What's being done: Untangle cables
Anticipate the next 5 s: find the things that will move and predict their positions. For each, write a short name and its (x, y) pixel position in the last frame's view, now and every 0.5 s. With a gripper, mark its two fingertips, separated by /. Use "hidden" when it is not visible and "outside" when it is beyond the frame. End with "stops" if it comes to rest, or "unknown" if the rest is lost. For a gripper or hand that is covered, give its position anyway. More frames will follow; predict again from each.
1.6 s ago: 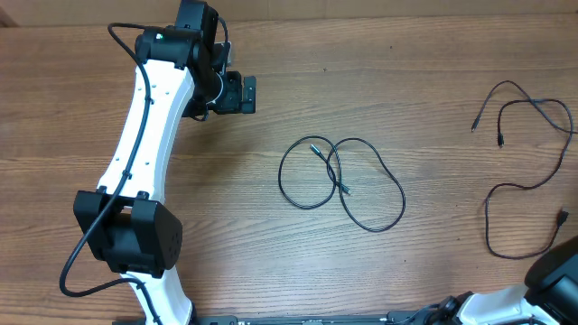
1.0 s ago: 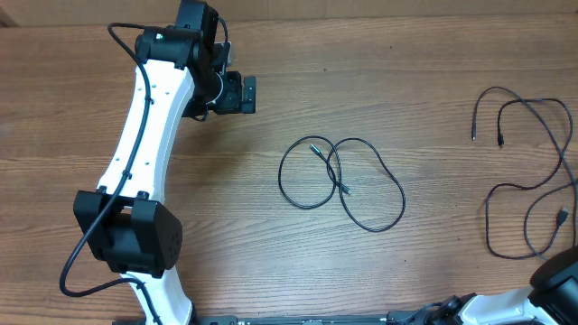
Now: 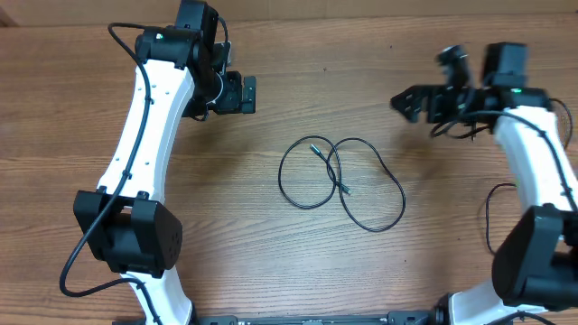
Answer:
looped black cable with silver plugs: (341, 181) (341, 181) (341, 181) (341, 181) (341, 181) (335, 184) (333, 173) (383, 112) (490, 52) (574, 51) hidden
robot's right gripper: (391, 105)/(424, 102) (358, 147)/(389, 140) (332, 165)/(360, 154) (315, 164)/(346, 153) (321, 166)/(348, 159) (309, 177)/(327, 170) (321, 175)/(321, 175) (385, 63)/(385, 63) (553, 25)/(553, 25) outside outside

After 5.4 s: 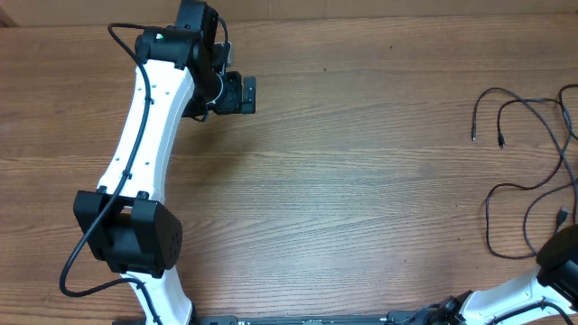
robot's left gripper: (211, 112)/(255, 108) (211, 112)/(255, 108) (211, 112)/(255, 108) (211, 112)/(255, 108) (209, 110)/(253, 107) (200, 74)/(246, 72) (173, 16)/(230, 15) (151, 49)/(210, 52) (114, 135)/(165, 125) (127, 176)/(173, 167) (151, 193)/(197, 188)
robot's right gripper: outside (556, 51)/outside (392, 54)/(428, 68) (366, 61)/(403, 71) stops

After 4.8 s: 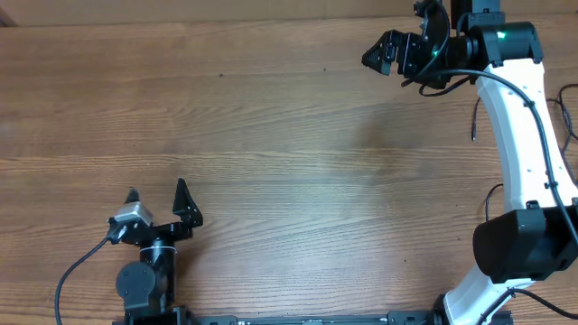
robot's left gripper: (138, 191)/(181, 181) (153, 191)/(201, 190) stops
robot's right gripper: (366, 61)/(403, 71) (366, 61)/(403, 71) (366, 61)/(403, 71) (366, 61)/(403, 71) (369, 61)/(407, 71) (380, 52)/(422, 61) (397, 35)/(444, 35) (398, 131)/(442, 123) (401, 176)/(444, 169) (404, 185)/(447, 180) (408, 183)/(452, 179)

